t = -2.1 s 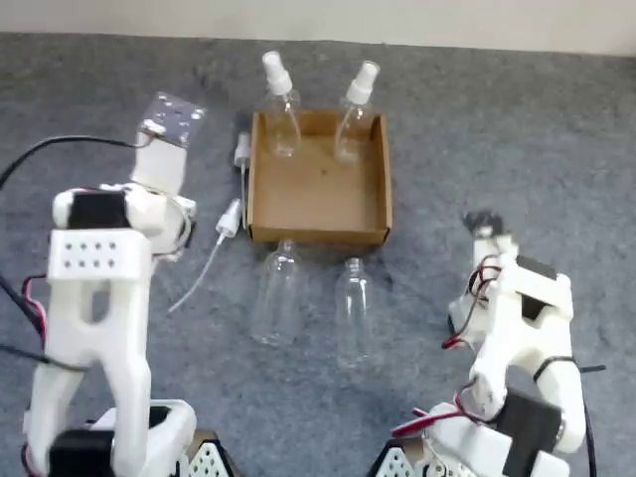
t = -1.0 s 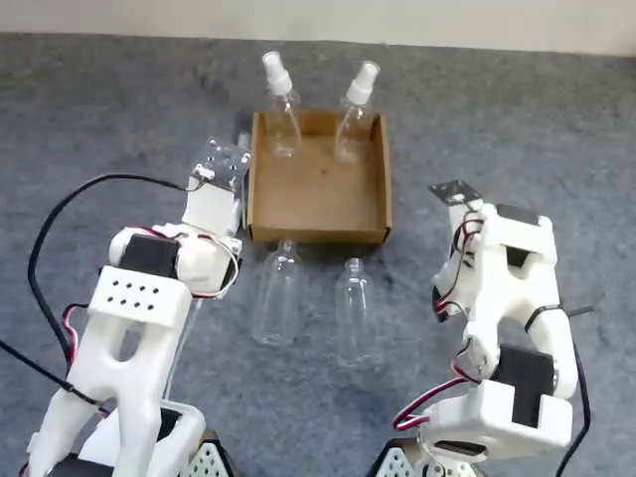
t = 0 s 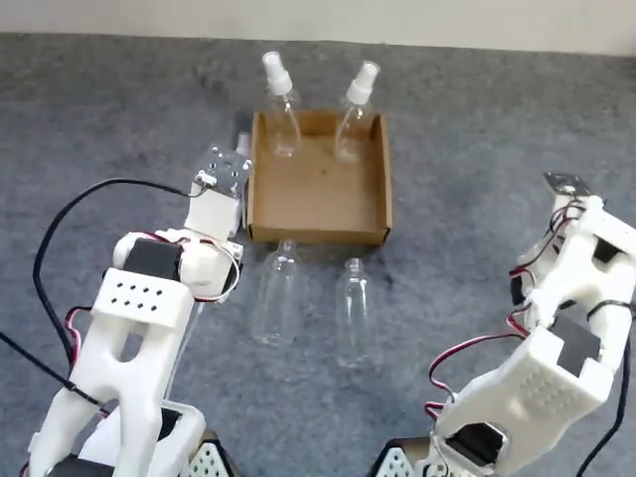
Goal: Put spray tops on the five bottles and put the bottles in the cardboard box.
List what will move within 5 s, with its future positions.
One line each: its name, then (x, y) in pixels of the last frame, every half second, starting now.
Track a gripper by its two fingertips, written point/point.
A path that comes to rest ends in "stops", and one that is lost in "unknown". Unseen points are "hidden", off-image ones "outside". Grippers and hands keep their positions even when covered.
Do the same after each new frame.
clear plastic bottle: (542, 293) (542, 294) (540, 294) (503, 260) (390, 285) (300, 307) (301, 310) (301, 309) (298, 302) stops
white spray top with tube: (201, 306) (201, 306) (201, 306) (155, 268) (155, 218) (155, 171) (175, 175) (207, 202) (231, 228) (254, 254) (252, 249)
left gripper: (199, 280)/(219, 286) (199, 280)/(219, 286) (199, 280)/(219, 286) (147, 211)/(177, 211) (125, 170)/(158, 159) (107, 132)/(142, 114) (135, 139)/(169, 123) (176, 165)/(209, 154) (202, 194)/(236, 190) (229, 224)/(263, 226) (225, 223)/(262, 225)
right gripper: (521, 296)/(560, 296) (521, 288)/(558, 290) (521, 288)/(555, 290) (483, 241)/(521, 236) (352, 275)/(396, 255) (245, 304)/(295, 270) (242, 305)/(294, 270) (243, 303)/(294, 268) (248, 293)/(290, 258) (252, 282)/(287, 247) (248, 287)/(283, 249)

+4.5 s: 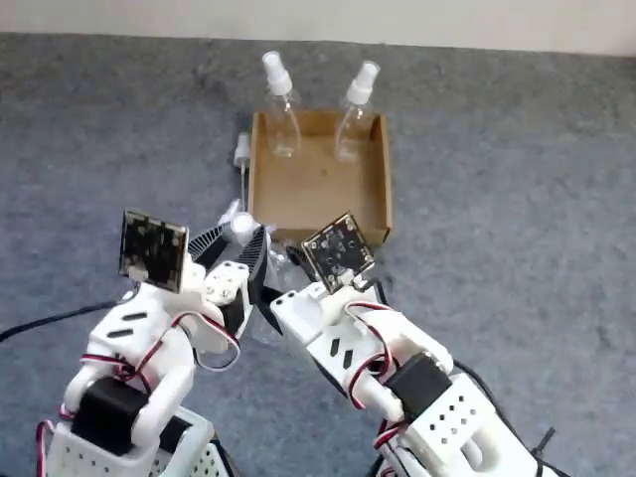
clear plastic bottle: (296, 296) (296, 299) (297, 296) (304, 261) (302, 216) (278, 193) (272, 204) (289, 210) (335, 175) (328, 161) (308, 156)
white spray top with tube: (254, 254) (252, 249) (254, 238) (270, 202) (279, 155) (256, 126) (248, 140) (287, 153) (339, 122) (331, 110) (307, 105)
left gripper: (229, 224)/(263, 226) (225, 223)/(262, 225) (218, 222)/(258, 224) (196, 224)/(247, 225) (186, 234)/(245, 238) (217, 235)/(288, 261) (218, 228)/(290, 256) (220, 225)/(295, 250) (191, 229)/(254, 234) (168, 223)/(227, 222) (149, 213)/(206, 210)
right gripper: (252, 282)/(287, 247) (248, 287)/(283, 249) (247, 282)/(283, 244) (259, 239)/(301, 211) (266, 191)/(311, 169) (241, 165)/(291, 144) (234, 181)/(281, 157) (265, 193)/(311, 170) (314, 155)/(361, 142) (307, 140)/(353, 131) (286, 134)/(330, 125)

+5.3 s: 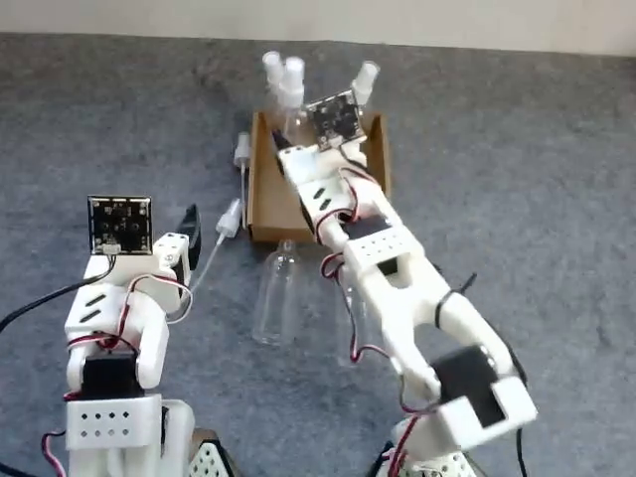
clear plastic bottle: (295, 152) (285, 164) (283, 162) (281, 162) (282, 160) (287, 158) (289, 166) stops
white spray top with tube: (292, 102) (281, 118) (279, 117) (278, 117) (282, 116) (295, 119) (293, 130) stops
clear plastic bottle: (355, 315) (355, 315) (355, 315) (355, 315) (355, 315) (355, 315) (355, 315) (355, 315) (355, 315) (390, 311) (453, 308)
left gripper: (137, 207)/(194, 204) (137, 207)/(194, 204) (137, 207)/(194, 204) (137, 207)/(194, 204) (137, 207)/(194, 204) (137, 207)/(194, 204) (137, 207)/(194, 204) (137, 207)/(194, 204) (137, 207)/(194, 204) (138, 209)/(192, 207) (161, 211)/(211, 212)
right gripper: (273, 130)/(316, 121) (263, 142)/(303, 131) (260, 140)/(300, 130) (258, 139)/(299, 129) (260, 139)/(301, 130) (266, 135)/(314, 123) (262, 110)/(316, 102) (305, 198)/(356, 182) (329, 292)/(375, 278) (370, 309)/(408, 299) (435, 307)/(470, 298)

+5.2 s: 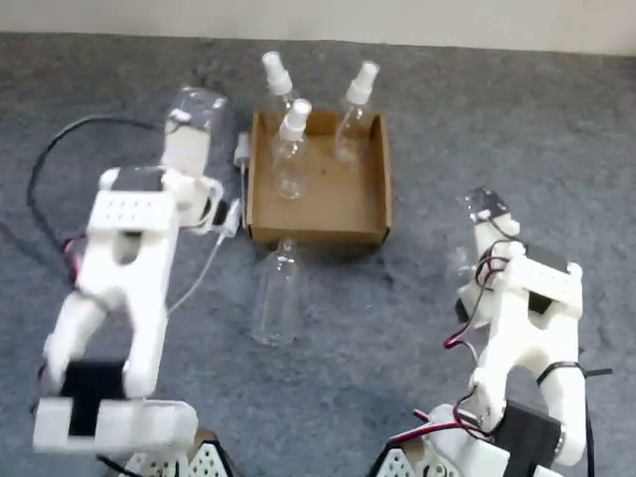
clear plastic bottle: (479, 308) (485, 296) (489, 280) (488, 283) (486, 284) (481, 281) (479, 280) (429, 279) (335, 297) (288, 320) (301, 326)
white spray top with tube: (215, 246) (215, 246) (200, 248) (172, 265) (167, 283) (185, 298) (185, 299) (165, 287) (152, 254) (148, 235) (158, 213)
left gripper: (177, 211)/(225, 215) (203, 211)/(240, 219) (206, 216)/(227, 223) (177, 233)/(198, 239) (169, 253)/(191, 258) (183, 272)/(204, 277) (183, 274)/(204, 279) (160, 243)/(186, 243) (125, 207)/(158, 197) (95, 202)/(131, 178) (109, 183)/(142, 162)
right gripper: (462, 306)/(496, 296) (469, 296)/(502, 286) (473, 282)/(507, 273) (472, 287)/(507, 278) (468, 284)/(506, 276) (460, 274)/(501, 268) (460, 273)/(497, 268) (407, 269)/(444, 258) (303, 290)/(341, 268) (250, 317)/(290, 288) (246, 327)/(292, 292)

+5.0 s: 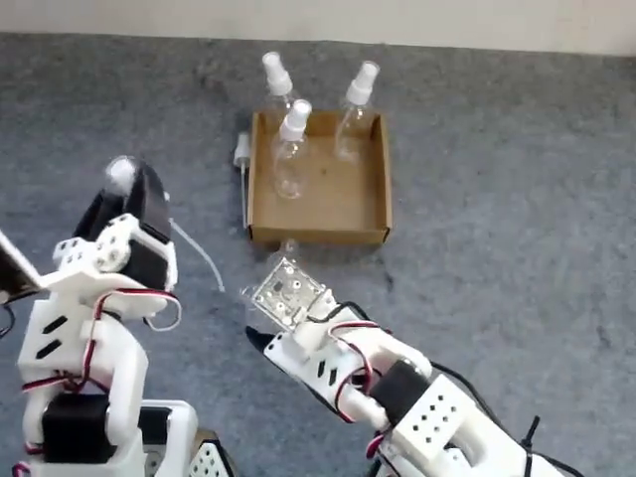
clear plastic bottle: (301, 326) (304, 320) (307, 314) (307, 311) (315, 303) (321, 298) (336, 281) (348, 188) (345, 162) stops
white spray top with tube: (158, 213) (201, 231) (245, 249) (270, 254) (284, 252) (293, 251) (315, 227) (341, 132) (342, 110) (338, 112) (339, 116)
left gripper: (109, 183)/(142, 162) (161, 199)/(193, 186) (212, 216)/(245, 209) (242, 219)/(274, 219) (257, 222)/(290, 226) (265, 226)/(298, 234) (252, 224)/(298, 240) (209, 215)/(259, 220) (198, 212)/(247, 214) stops
right gripper: (246, 327)/(292, 292) (250, 320)/(294, 285) (253, 314)/(295, 278) (257, 308)/(293, 268) (270, 299)/(303, 259) (278, 294)/(312, 255) (293, 265)/(337, 242) (316, 169)/(368, 156) (317, 143)/(366, 132) (312, 139)/(359, 130) (314, 141)/(359, 133)

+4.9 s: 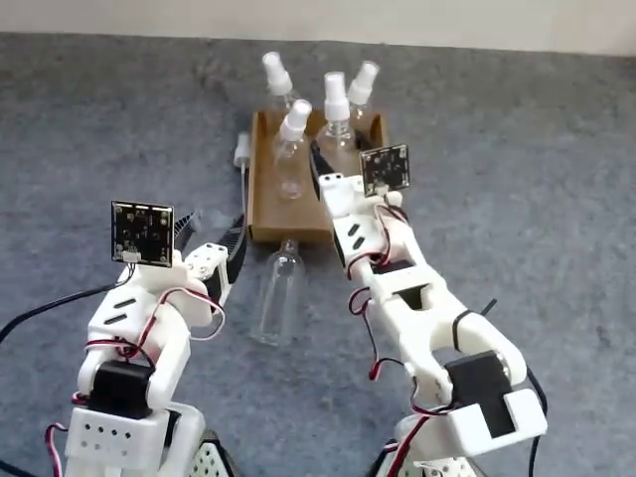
clear plastic bottle: (341, 165) (344, 163) (328, 185) (333, 189) (332, 190) (332, 190) (332, 190) (332, 191) (334, 191) (348, 188) (378, 180)
white spray top with tube: (338, 116) (346, 113) (360, 145) (366, 149) (366, 150) (366, 150) (366, 151) (366, 151) (368, 151) (383, 148) (417, 141)
clear plastic bottle: (352, 131) (352, 131) (339, 121) (319, 116) (320, 116) (320, 116) (321, 116) (321, 116) (321, 116) (323, 119) (329, 126)
white spray top with tube: (357, 96) (357, 96) (335, 83) (301, 81) (301, 81) (301, 81) (301, 81) (301, 81) (300, 81) (290, 83) (268, 87)
right gripper: (312, 141)/(358, 133) (321, 139)/(366, 130) (322, 143)/(377, 134) (315, 129)/(333, 127) (298, 134)/(313, 132) (306, 145)/(327, 148) (314, 156)/(342, 163) (322, 167)/(356, 179) (329, 172)/(357, 188) (345, 171)/(369, 190) (374, 161)/(397, 183)

